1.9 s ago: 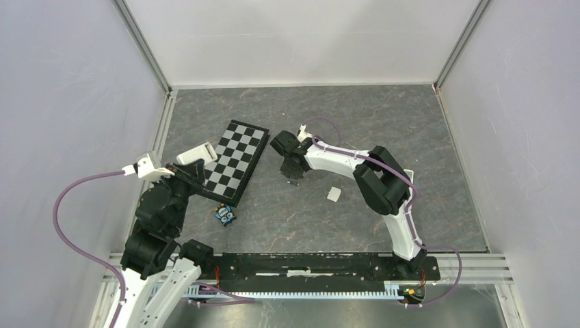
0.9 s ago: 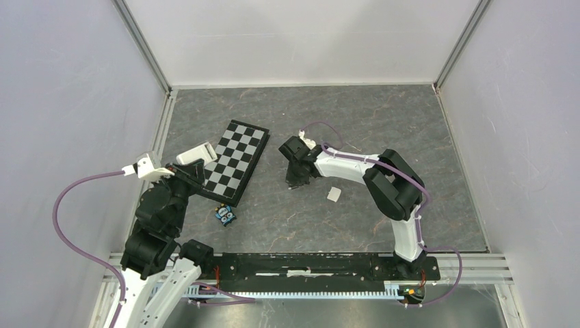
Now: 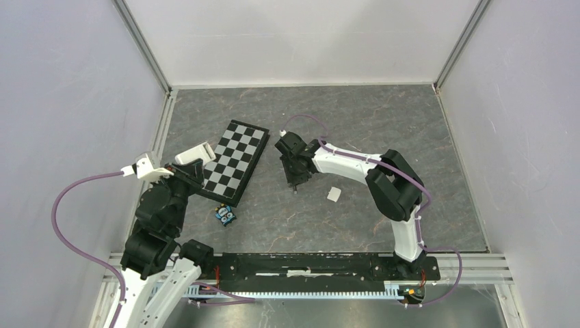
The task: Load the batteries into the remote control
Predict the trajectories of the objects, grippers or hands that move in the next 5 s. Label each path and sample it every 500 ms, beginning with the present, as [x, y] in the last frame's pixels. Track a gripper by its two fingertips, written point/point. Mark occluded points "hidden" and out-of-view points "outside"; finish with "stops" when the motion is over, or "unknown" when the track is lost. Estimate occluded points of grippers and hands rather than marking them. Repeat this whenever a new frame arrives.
white remote control: [195, 155] [195, 155] [196, 155] [232, 153] [273, 162] [276, 160] [276, 160] [275, 160] [275, 162] [276, 163] [280, 167]
small dark battery: [295, 188] [295, 188] hidden hidden hidden [300, 169] [294, 163] [292, 163] [291, 164] [291, 165] [295, 170]
robot's left gripper: [196, 160]/[199, 159] [196, 160]/[199, 158] [197, 160]/[200, 158] [233, 155]/[237, 154] [272, 165]/[274, 165] [274, 163]/[276, 162] [274, 162]/[275, 162] [273, 163]/[275, 162] [273, 165]/[275, 164] stops
robot's right gripper: [291, 184]/[295, 183] [292, 184]/[299, 182] [295, 188]/[298, 187] [311, 185]/[311, 185] [315, 178]/[315, 178] [299, 167]/[299, 167] [294, 165]/[294, 165] [293, 167]/[295, 167] [292, 168]/[295, 169] [286, 163]/[297, 166] [295, 156]/[311, 154]

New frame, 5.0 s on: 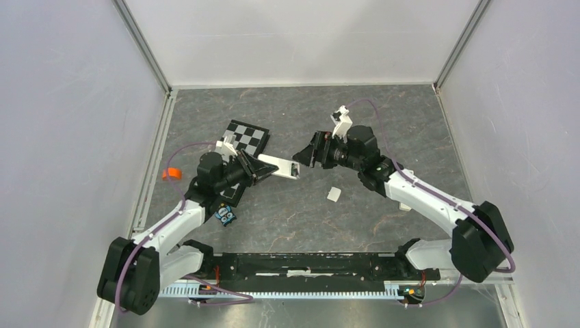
white remote control: [279, 167] [284, 170] [285, 172] [266, 170] [255, 169] [253, 168] [257, 172] [264, 175] [266, 173] stops
small dark battery: [295, 169] [298, 179] [311, 211] [305, 212] hidden hidden hidden hidden [285, 173] stops
robot's left gripper: [276, 169]/[277, 167] [280, 171]/[281, 170] [280, 174]/[281, 173] [264, 172]/[265, 170] [253, 171]/[256, 170] [252, 170]/[255, 169] [253, 177]/[255, 176] [264, 177]/[266, 175] stops
robot's right gripper: [294, 157]/[310, 156] [295, 174]/[305, 159] [295, 188]/[301, 173] [300, 188]/[311, 174] [303, 212]/[308, 204] [305, 213]/[308, 207] [307, 202]/[307, 202] [294, 183]/[294, 183] [283, 176]/[283, 176] stops

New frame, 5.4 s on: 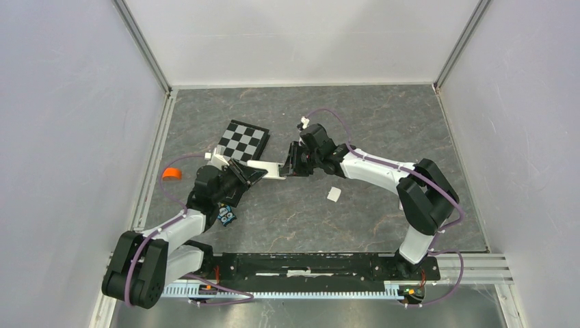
white remote control: [266, 169] [268, 171] [280, 176] [282, 179] [283, 181] [284, 183] [283, 182] [284, 184] [284, 185] [280, 181] [275, 176]
small dark battery: [282, 170] [284, 173] [296, 182] [297, 186] [298, 188] [298, 190] [297, 190] [298, 191] [298, 194] [295, 188] [290, 182]
robot's left gripper: [265, 172]/[266, 171] [266, 173]/[267, 172] [278, 177]/[279, 176] [280, 182]/[280, 181] [280, 183]/[280, 181] [280, 185]/[280, 184] [280, 185]/[280, 184] [280, 185]/[280, 184] [280, 186]/[280, 185] [279, 184]/[280, 183] [271, 178]/[272, 177]
robot's right gripper: [281, 173]/[286, 174] [276, 165]/[294, 166] [288, 178]/[298, 160] [295, 195]/[299, 177] [296, 196]/[299, 184] [294, 198]/[297, 184] [295, 197]/[297, 185] [296, 195]/[297, 186] [296, 192]/[297, 188] [298, 180]/[303, 168] [317, 178]/[333, 163]

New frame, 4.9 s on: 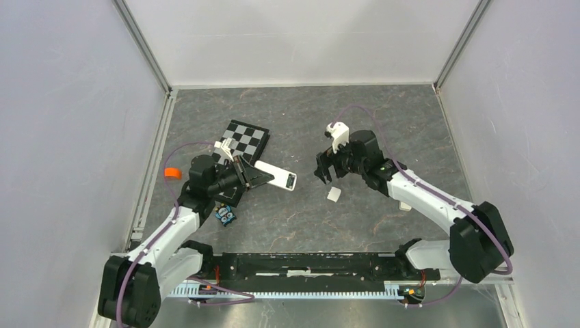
white battery cover: [333, 194] [333, 194] [333, 194] [333, 194] [333, 194] [317, 192] [301, 190] [296, 191] hidden hidden hidden
robot's right gripper: [315, 172]/[332, 158] [331, 198]/[343, 180] [331, 198]/[339, 182] [332, 201]/[338, 188] [333, 199]/[338, 190] [327, 192]/[332, 181] [303, 194]/[306, 182] [298, 195]/[302, 183] stops

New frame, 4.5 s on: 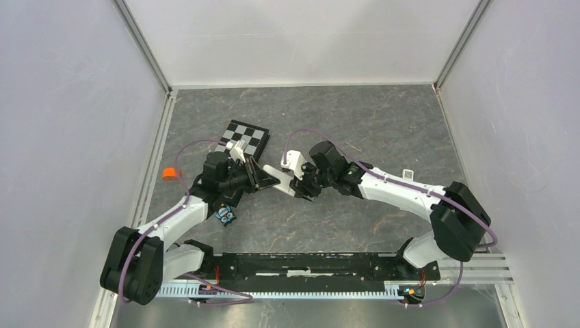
white remote control: [279, 180] [278, 181] [280, 182] [282, 183] [282, 179] [283, 172] [282, 164] [278, 155] [276, 149] [277, 147] [284, 165]
white battery cover: hidden hidden hidden hidden hidden [300, 179] [298, 171] [296, 160] [295, 153] [295, 151] [299, 173]
robot's left gripper: [277, 182]/[279, 181] [277, 182]/[279, 181] [278, 183]/[280, 183] [281, 185]/[283, 184] [284, 183]/[286, 182] [282, 176]/[283, 175] [280, 168]/[281, 167] [274, 157]/[275, 155] [274, 152]/[274, 150] [277, 149]/[278, 148] [286, 173]/[287, 174]
robot's right gripper: [296, 194]/[299, 182] [294, 193]/[298, 182] [294, 195]/[297, 183] [295, 196]/[299, 185] [292, 197]/[296, 181] [287, 181]/[296, 157] [300, 166]/[315, 156] [296, 160]/[301, 156] [295, 155]/[296, 154] [292, 150]/[294, 150] [293, 178]/[298, 164]

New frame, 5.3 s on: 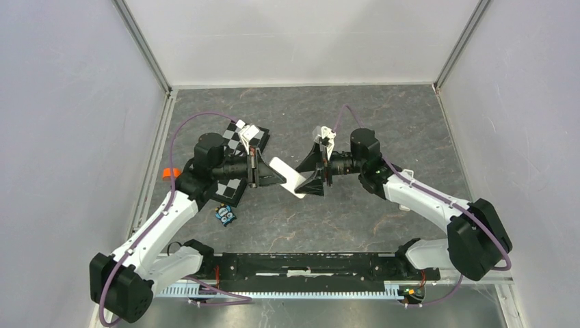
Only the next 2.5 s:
white remote control: [288, 178] [283, 176] [291, 164] [306, 169] [312, 170] [312, 170]
white battery cover: [301, 189] [294, 188] [298, 177] [312, 181] stops
robot's left gripper: [284, 178]/[286, 179] [281, 177]/[284, 182] [250, 167]/[270, 169] [244, 169]/[266, 170] [234, 165]/[258, 164] [214, 163]/[240, 161]
robot's right gripper: [295, 190]/[295, 172] [293, 189]/[292, 187] [296, 176]/[298, 175] [310, 181]/[313, 181] [316, 174]/[336, 170] [378, 151]/[406, 158]

